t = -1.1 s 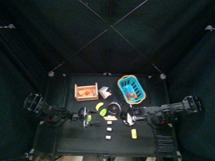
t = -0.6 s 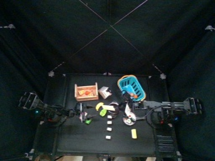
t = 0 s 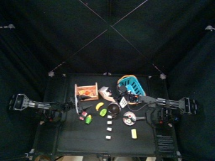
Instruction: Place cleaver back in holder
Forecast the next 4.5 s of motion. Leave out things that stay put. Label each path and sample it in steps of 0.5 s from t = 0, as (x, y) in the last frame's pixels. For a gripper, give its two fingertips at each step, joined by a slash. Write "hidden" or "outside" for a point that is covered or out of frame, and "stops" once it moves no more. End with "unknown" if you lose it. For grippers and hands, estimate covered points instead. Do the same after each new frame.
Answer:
toy cleaver: (111, 99) (111, 96) (110, 95) (109, 95) (109, 94) (108, 94) stops
robot's left gripper: (90, 97)/(92, 105) (88, 99)/(89, 107) stops
robot's right gripper: (116, 100)/(117, 98) (114, 97)/(116, 95) (113, 97)/(114, 95) (112, 96)/(114, 94) (111, 96)/(113, 95) (109, 96)/(111, 94) (108, 95)/(110, 93) (106, 96)/(110, 92) (106, 97)/(111, 92) (107, 99)/(111, 94)

